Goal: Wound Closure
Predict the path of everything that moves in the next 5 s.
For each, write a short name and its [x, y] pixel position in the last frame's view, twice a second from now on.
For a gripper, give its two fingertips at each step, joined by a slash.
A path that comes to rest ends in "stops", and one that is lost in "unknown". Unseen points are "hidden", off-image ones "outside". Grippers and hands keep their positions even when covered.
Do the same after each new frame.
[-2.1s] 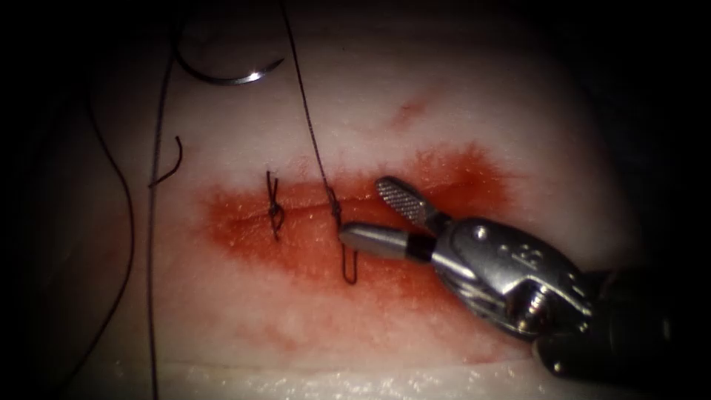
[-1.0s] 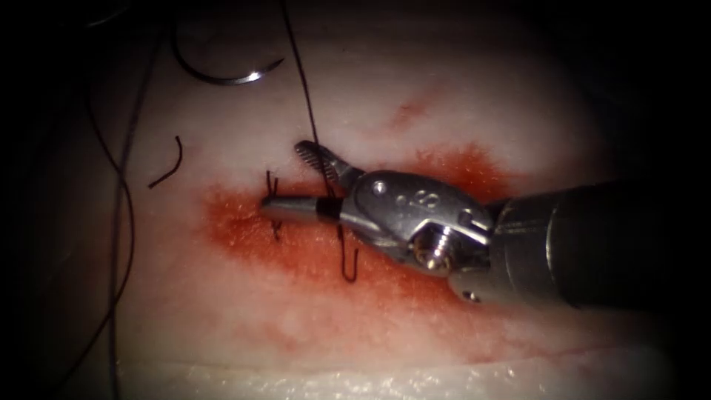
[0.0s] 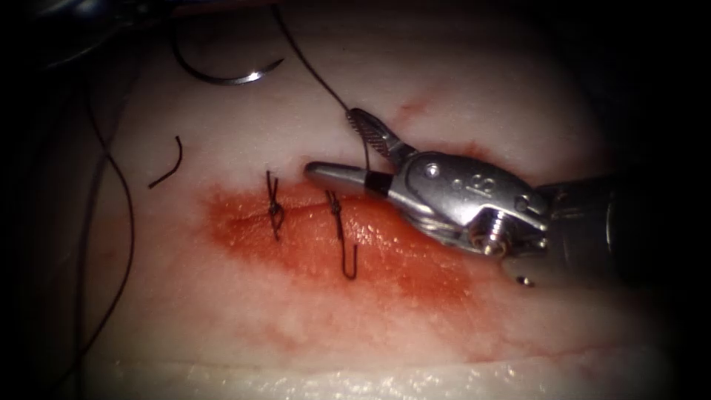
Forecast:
long black suture thread: [137, 144] [247, 187] [464, 267] [416, 245] [349, 226] [212, 217] [131, 211] [130, 211] [130, 211] [132, 221] [208, 244]
hooked suture tail: [349, 266] [349, 264] [349, 264] [349, 264] [349, 264] [349, 264] [349, 264] [349, 264] [349, 264] [319, 232] [297, 207]
left gripper: [283, 0]/[283, 3] [442, 8]/[447, 36] [628, 100]/[624, 112] [554, 51]/[568, 150] [469, 52]/[498, 204] [337, 255]/[371, 326] [310, 356]/[333, 399] [332, 228]/[353, 330] [363, 229]/[377, 293] [333, 206]/[340, 241] [312, 189]/[315, 203]
right gripper: [349, 112]/[307, 170] [543, 158]/[510, 216] [644, 161]/[627, 203] [638, 161]/[622, 205] [625, 169]/[608, 218] [581, 209]/[552, 280] [542, 231]/[507, 314] [503, 213]/[468, 297] [485, 223]/[453, 302] [395, 208]/[369, 285] [317, 190]/[295, 265]

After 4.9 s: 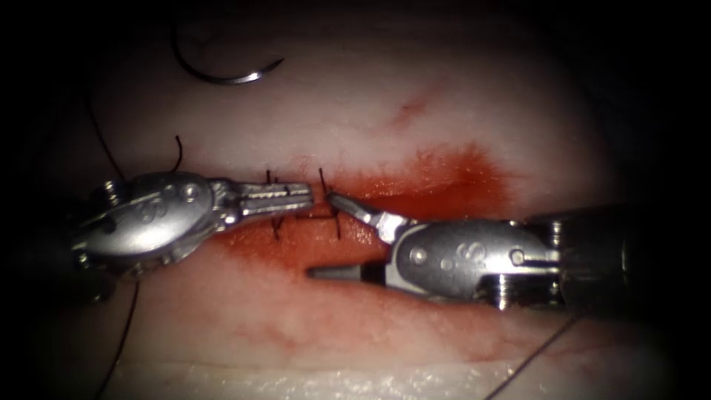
long black suture thread: [133, 228] [414, 289] [489, 303] [511, 309] [542, 319] [580, 323] [597, 332] [610, 313] stops
hooked suture tail: [298, 208] [293, 206] [286, 211] [255, 194] [215, 167] [239, 100] [221, 112] [171, 96] [234, 145] [240, 149] [241, 150]
left gripper: [311, 189]/[313, 202] [316, 189]/[319, 205] [315, 196]/[317, 212] [284, 180]/[286, 196] [242, 155]/[245, 172] [264, 92]/[268, 112] [228, 127]/[248, 212] [181, 117]/[203, 227] [240, 165]/[260, 240] [249, 103]/[279, 181] [254, 32]/[294, 116]
right gripper: [329, 197]/[307, 272] [284, 173]/[263, 246] [260, 159]/[242, 233] [309, 158]/[287, 236] [382, 161]/[352, 243] [506, 189]/[479, 267] [500, 196]/[469, 275] [546, 272]/[518, 354] [505, 277]/[476, 361] [487, 267]/[458, 351] [470, 257]/[442, 340]

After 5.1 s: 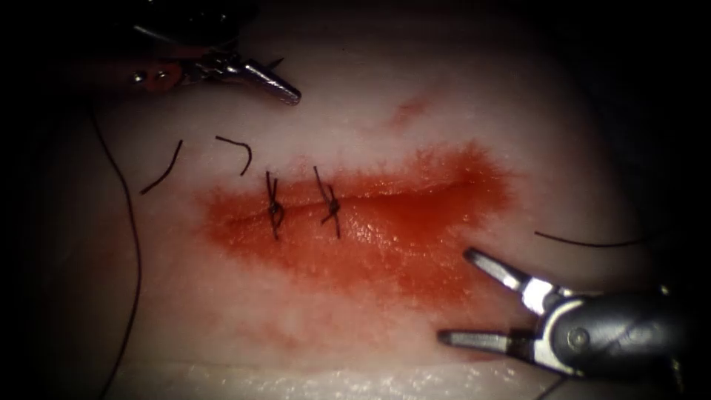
curved suture needle: [221, 72] [221, 72] [220, 72] [252, 78] [296, 93] [348, 135] [359, 165] [369, 190] [375, 196] [385, 198] [401, 193]
long black suture thread: [611, 317] [611, 317] [611, 317] [611, 317] [564, 300] [378, 231] [378, 220] [378, 210] [378, 204] [379, 199] [383, 197]
left gripper: [256, 13]/[298, 99] [256, 45]/[288, 118] [262, 69]/[276, 96] [297, 80]/[304, 99] [346, 107]/[349, 129] [404, 199]/[402, 224] [398, 248]/[393, 272] [393, 288]/[386, 313] [398, 297]/[391, 321] [396, 292]/[388, 330] [384, 265]/[375, 337]
right gripper: [465, 254]/[438, 337] [466, 259]/[439, 342] [466, 264]/[438, 348] [469, 259]/[440, 343] [475, 241]/[444, 324] [472, 193]/[446, 268] [425, 183]/[422, 239] [383, 175]/[397, 214] [360, 172]/[371, 209] [352, 166]/[360, 198] [367, 154]/[373, 180]

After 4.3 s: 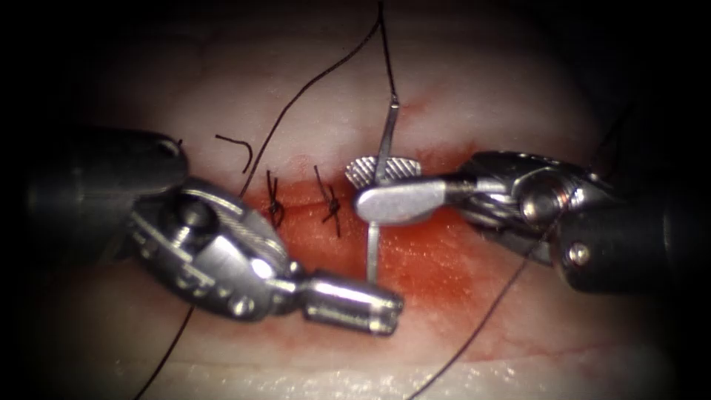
curved suture needle: [379, 200] [394, 195] [410, 190] [428, 178] [435, 136] [421, 110] [402, 104] [382, 98] [381, 103] [381, 116] [377, 152]
long black suture thread: [378, 200] [382, 198] [386, 196] [385, 193] [371, 181] [363, 171] [359, 169] [355, 167] [354, 167] [354, 168] [360, 174]
left gripper: [401, 302]/[393, 327] [389, 276]/[380, 334] [376, 249]/[367, 342] [368, 233]/[361, 324] [366, 222]/[371, 256] [363, 206]/[374, 243] [367, 217]/[379, 262] [370, 228]/[383, 281] [363, 232]/[376, 287] [359, 234]/[373, 291] [355, 238]/[369, 296]
right gripper: [347, 170]/[355, 206] [361, 159]/[368, 187] [376, 148]/[380, 169] [396, 127]/[398, 143] [410, 83]/[409, 100] [399, 65]/[395, 83] [377, 69]/[373, 90] [354, 72]/[351, 98] [353, 88]/[349, 112] [352, 98]/[349, 121] [346, 121]/[343, 143]

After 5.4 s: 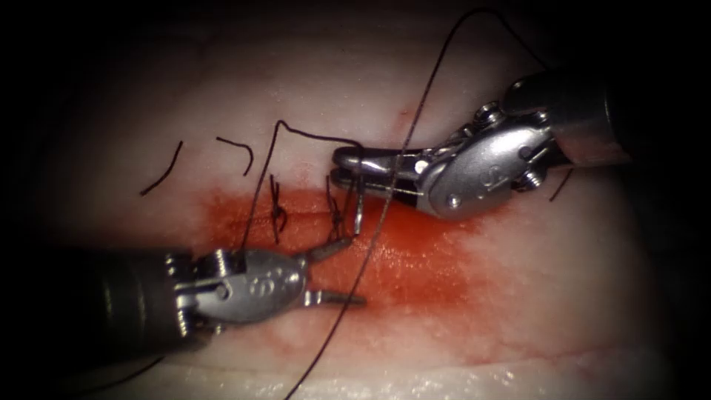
curved suture needle: [359, 194] [374, 219] [381, 227] [400, 212] [408, 175] [379, 131] [357, 136] [351, 159] [351, 186] [358, 222] [366, 199]
long black suture thread: [369, 181] [374, 186] [381, 189] [388, 186] [383, 177] [356, 173] [345, 169] stops
left gripper: [351, 242]/[366, 300] [343, 241]/[358, 300] [344, 241]/[360, 300] [355, 240]/[371, 300] [381, 231]/[396, 288] [378, 242]/[392, 299] [374, 250]/[389, 305] [371, 252]/[386, 309] [364, 252]/[379, 311] [359, 252]/[374, 311] [358, 249]/[372, 308]
right gripper: [334, 156]/[331, 174] [345, 181]/[343, 199] [348, 197]/[345, 212] [366, 185]/[362, 205] [369, 153]/[365, 175] [348, 130]/[346, 152] [328, 109]/[327, 131] [313, 111]/[312, 130] [310, 139]/[308, 155] [321, 181]/[319, 197] [321, 137]/[325, 184]

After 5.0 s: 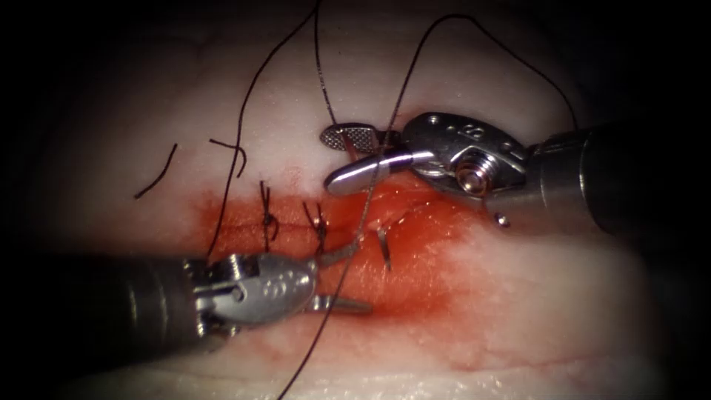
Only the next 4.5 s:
curved suture needle: [366, 199] [363, 182] [368, 191] [374, 200] [378, 207] [378, 205] [379, 209] [377, 220] [371, 218] [376, 180]
left gripper: [358, 249]/[372, 308] [358, 249]/[372, 308] [364, 251]/[375, 309] [371, 254]/[378, 311] [378, 250]/[382, 307] [387, 224]/[392, 282] [392, 219]/[397, 264] [389, 237]/[392, 256] [379, 230]/[380, 249] [381, 192]/[385, 216]
right gripper: [321, 137]/[325, 184] [319, 118]/[315, 134] [346, 115]/[346, 144] [374, 113]/[377, 154] [399, 117]/[404, 167] [418, 144]/[421, 193] [430, 159]/[432, 209] [431, 160]/[433, 211] [429, 173]/[432, 225] [429, 180]/[433, 232]

